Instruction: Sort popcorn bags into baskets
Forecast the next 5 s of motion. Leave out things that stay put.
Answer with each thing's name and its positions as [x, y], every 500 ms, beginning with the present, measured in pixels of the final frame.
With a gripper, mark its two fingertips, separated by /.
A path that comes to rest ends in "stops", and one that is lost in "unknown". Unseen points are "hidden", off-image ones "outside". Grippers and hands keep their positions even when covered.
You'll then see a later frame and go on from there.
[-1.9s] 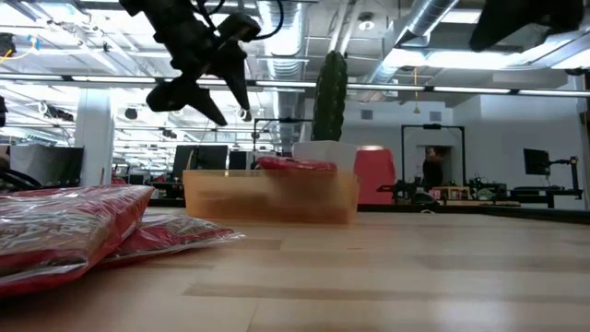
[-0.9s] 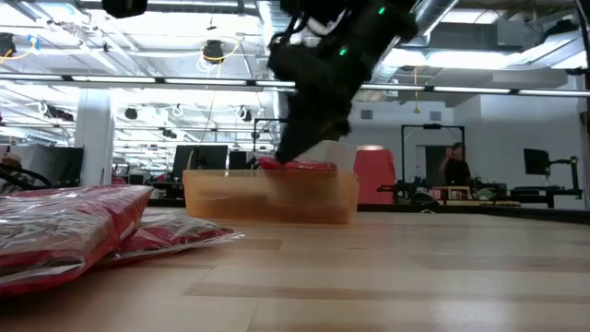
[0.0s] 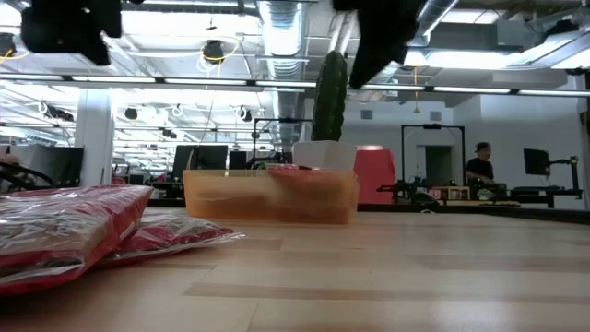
red popcorn bag: [304, 181] [304, 181] [304, 181] [304, 181] [304, 181] [304, 181] [304, 181] [304, 181] [304, 181] [303, 190] [303, 194]
red popcorn bag: [48, 234] [48, 234] [48, 234] [87, 250] [113, 221] [178, 151] [268, 87] [287, 97] [291, 127] [296, 148] [302, 159]
red popcorn bag: [131, 237] [131, 237] [131, 237] [132, 237] [139, 233] [143, 230] stops
robot's left gripper: [114, 61]/[122, 32] [23, 126]/[15, 74] outside outside/[57, 203] [128, 220]/[131, 217] [187, 89]/[187, 89] [265, 54]/[265, 54] [278, 89]/[278, 89] [287, 115]/[287, 115] [294, 130]/[294, 130] [296, 154]/[300, 147]
robot's right gripper: [352, 85]/[352, 86] [418, 64]/[418, 66] [448, 90]/[448, 93] [447, 108]/[446, 113] [413, 103]/[413, 106] outside outside outside outside outside outside

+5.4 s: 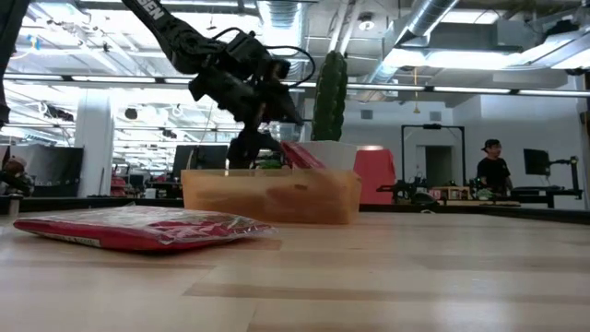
red popcorn bag: [307, 166] [302, 181] stops
red popcorn bag: [143, 229] [143, 229] [143, 229] [143, 229] [131, 226] [111, 220] [176, 126] [242, 92] [260, 134] [253, 166] [245, 184]
robot's left gripper: [293, 150]/[304, 124] [249, 91]/[259, 64] [177, 82]/[180, 51] [211, 174]/[198, 162] [162, 245]/[140, 241] [140, 238]/[140, 238] [206, 125]/[206, 125] [256, 80]/[256, 80] [248, 133]/[248, 133] [243, 151]/[244, 151] [232, 149]/[250, 134]
robot's right gripper: outside outside outside outside [561, 18]/[558, 24] [547, 28]/[545, 32] [556, 26]/[555, 28] [538, 31]/[537, 34] [525, 36]/[523, 39] stops

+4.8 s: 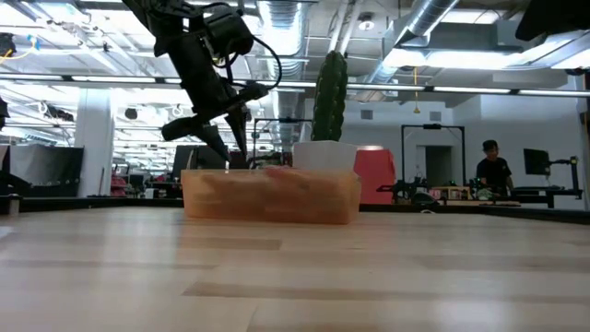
red popcorn bag with white label: hidden hidden hidden hidden [48, 208] [118, 214] [164, 218] [164, 218] [164, 218] [164, 218] [181, 217]
red popcorn bag with white label: hidden hidden hidden hidden [23, 227] [81, 226] [120, 225] stops
robot's left gripper: [234, 160]/[246, 154] [137, 96]/[152, 68] outside outside outside [73, 186]/[90, 178] [110, 132]/[143, 119] [152, 116]/[173, 100] [126, 63]/[133, 33] [106, 168]/[126, 143] [108, 216]/[129, 188]
robot's right gripper: [523, 36]/[522, 39] [523, 34]/[522, 38] [504, 41]/[504, 45] [501, 42]/[501, 47] [506, 45]/[506, 48] [496, 52]/[496, 55] [494, 58]/[494, 61] [504, 45]/[503, 50] [504, 38]/[503, 43] [499, 38]/[497, 44] [487, 37]/[487, 43]

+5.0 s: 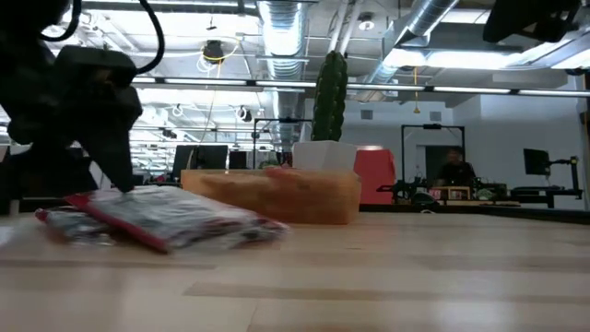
red popcorn bag with white label: [175, 217] [214, 207] [235, 192] [246, 205] [247, 212] [247, 212] [251, 213] [266, 215] [282, 212] [293, 199] [312, 155]
red popcorn bag with white label: [122, 226] [129, 227] [133, 226] [133, 226] [133, 226] [133, 226] [136, 226] [143, 225] [147, 227] [159, 231] [166, 235]
robot's left gripper: [107, 213]/[128, 186] [138, 238]/[140, 236] [201, 97]/[201, 97] [230, 4]/[230, 4] [186, 74]/[192, 57] [144, 168]/[168, 141] [158, 204]/[185, 177] [186, 199]/[212, 172] [223, 222]/[248, 193] [246, 205]/[252, 198] [268, 168]/[269, 167]
robot's right gripper: [488, 37]/[487, 43] [487, 38]/[486, 43] [487, 38]/[487, 42] [494, 36]/[494, 40] [511, 59]/[511, 74] [445, 116]/[457, 138] [405, 200]/[418, 214] [362, 216]/[376, 228] [340, 212]/[352, 223] [338, 209]/[350, 221] [370, 102]/[378, 121]

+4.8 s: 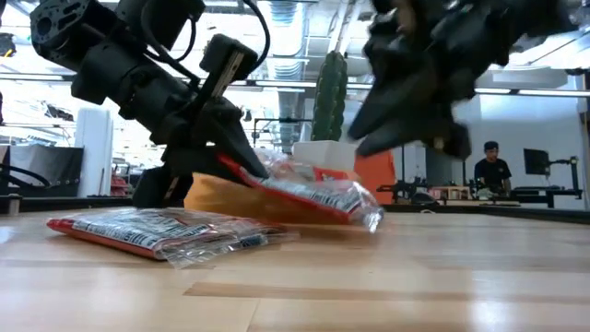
red popcorn bag with white label: [301, 190] [336, 84] [279, 44] [246, 102] [262, 146] [256, 162] [245, 171] stops
robot's left gripper: [264, 178]/[264, 177] [281, 108]/[281, 107] outside [237, 80]/[238, 78] [260, 132]/[260, 130] [265, 146]/[268, 126] [266, 112]/[269, 80] [233, 7]/outside outside [217, 11]/outside [199, 43]/[218, 2]
robot's right gripper: [346, 139]/[355, 156] [412, 41]/[416, 64] [436, 31]/[439, 54] [432, 33]/[435, 55] [428, 34]/[432, 56] [429, 34]/[432, 56] [392, 56]/[399, 72] [333, 115]/[340, 124] [299, 167]/[307, 171] [285, 166]/[292, 168] [270, 137]/[277, 141]

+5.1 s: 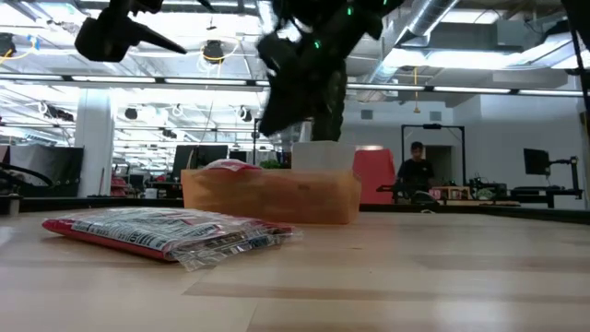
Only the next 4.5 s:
red popcorn bag with white label: [243, 172] [243, 172] [257, 178] [257, 176] [257, 176] [257, 176] [257, 176] [257, 176] hidden [257, 176]
red popcorn bag with white label: [166, 235] [166, 235] [166, 235] [166, 235] [166, 235] [170, 232] [173, 234] [170, 233] [167, 223] [183, 208]
robot's left gripper: [193, 47]/[214, 5] [178, 34]/outside [169, 35]/outside [132, 109]/[159, 74] [98, 197]/[127, 173] [99, 223]/[129, 190] [93, 244]/[124, 207] [98, 239]/[127, 200] [117, 225]/[145, 184] [151, 196]/[152, 194]
robot's right gripper: [260, 131]/[267, 136] [235, 142]/[243, 145] [268, 176]/[275, 177] [290, 88]/[297, 95] [342, 49]/[348, 59] [367, 30]/[372, 44] [348, 176]/[352, 181] [261, 276]/[274, 272] [211, 245]/[226, 246] [275, 104]/[281, 115]

